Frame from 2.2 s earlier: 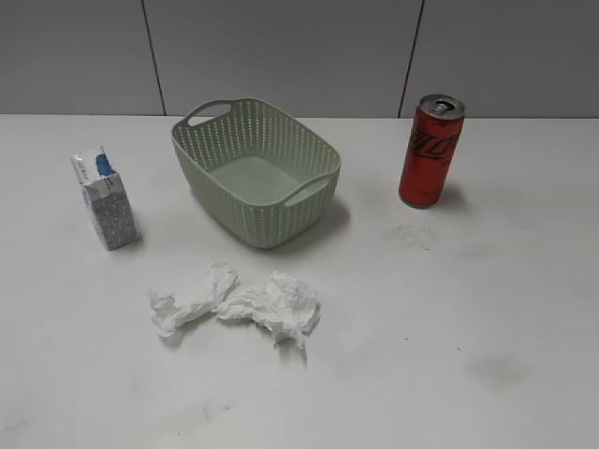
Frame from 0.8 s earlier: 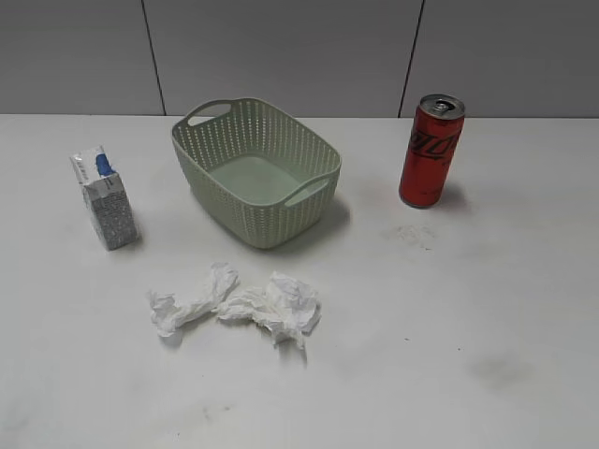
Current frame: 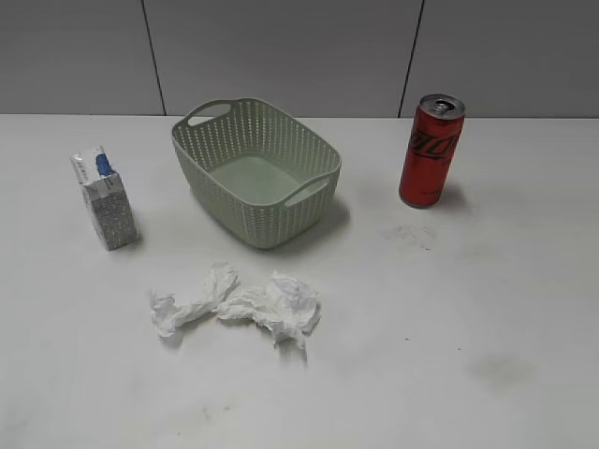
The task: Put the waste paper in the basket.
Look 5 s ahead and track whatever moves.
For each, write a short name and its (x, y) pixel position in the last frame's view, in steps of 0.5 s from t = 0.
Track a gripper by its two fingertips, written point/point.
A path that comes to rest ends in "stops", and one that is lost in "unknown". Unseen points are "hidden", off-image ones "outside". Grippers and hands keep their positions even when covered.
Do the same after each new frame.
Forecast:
small crumpled white paper wad: (291, 296) (291, 296) (291, 296) (291, 296) (293, 297) (296, 299) (299, 279) (261, 159) (247, 139) (258, 186) (260, 193)
crumpled white paper strip: (264, 317) (264, 317) (264, 317) (264, 317) (268, 322) (272, 328) stops
robot's right gripper: outside (597, 292)/outside (455, 276)/(500, 249) (292, 301)/(336, 272) (277, 301)/(315, 277) (284, 319)/(313, 299) (292, 289)/(292, 289) (266, 186)/(266, 186) (222, 115)/(222, 115) (247, 148)/(281, 135) (258, 131)/(307, 116)

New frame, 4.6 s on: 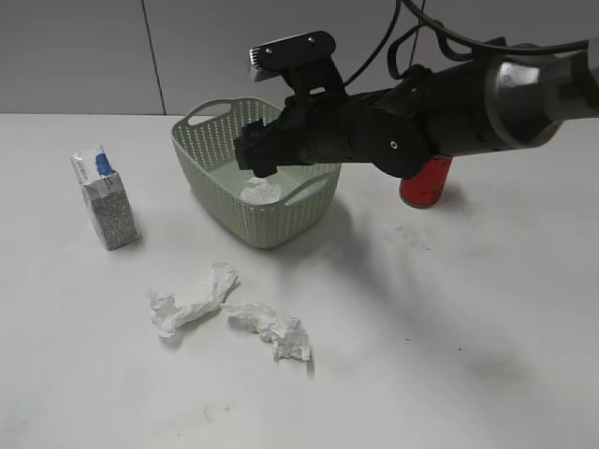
long twisted white paper: (193, 301) (193, 301) (193, 301) (193, 301) (193, 301) (193, 301) (193, 301) (193, 301) (193, 301) (195, 270) (199, 218)
robot's left gripper: outside outside outside outside outside (102, 265)/(135, 306) (163, 266)/(187, 308) (175, 270)/(197, 312) (181, 286)/(202, 326) (184, 306)/(195, 328) (178, 310)/(179, 312)
robot's right gripper: (242, 150)/(286, 133) (275, 134)/(323, 118) (370, 193)/(411, 170) (510, 169)/(558, 160) outside outside outside outside stops

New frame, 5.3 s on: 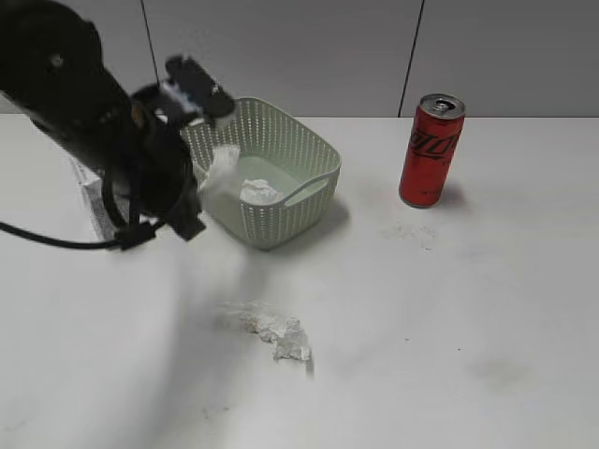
long twisted white paper: (201, 185) (232, 174) (262, 164) (261, 174) stops
robot's left gripper: (190, 218)/(191, 220) (267, 67)/(269, 69) (253, 95)/(286, 118) (235, 83)/(282, 115) (92, 89)/(141, 99) outside outside outside outside stops
robot's right gripper: outside outside outside outside outside outside outside (584, 236)/outside (397, 278)/(436, 256) (248, 315)/(285, 281) (255, 361)/(290, 326)

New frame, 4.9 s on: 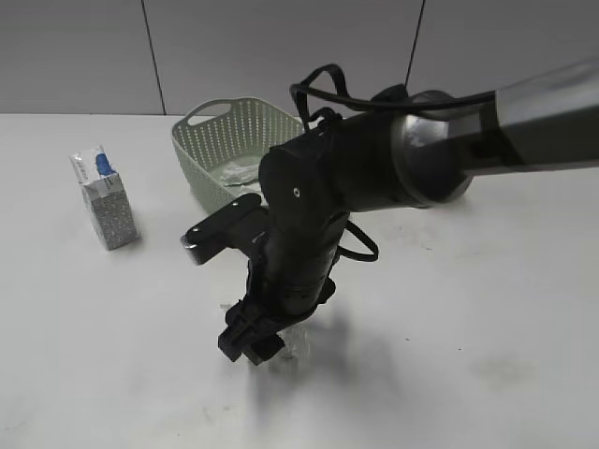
crumpled white paper strip: (269, 330) (268, 334) (213, 193) (216, 51) (239, 100) (243, 127) (248, 154) stops
robot's right gripper: (253, 354)/(288, 319) (268, 358)/(287, 338) (226, 219)/(228, 218) (236, 33)/(237, 32) (228, 136)/(249, 124) (235, 125)/(279, 100) (373, 28)/(420, 19) (514, 12)/(562, 14) (591, 96)/outside outside outside

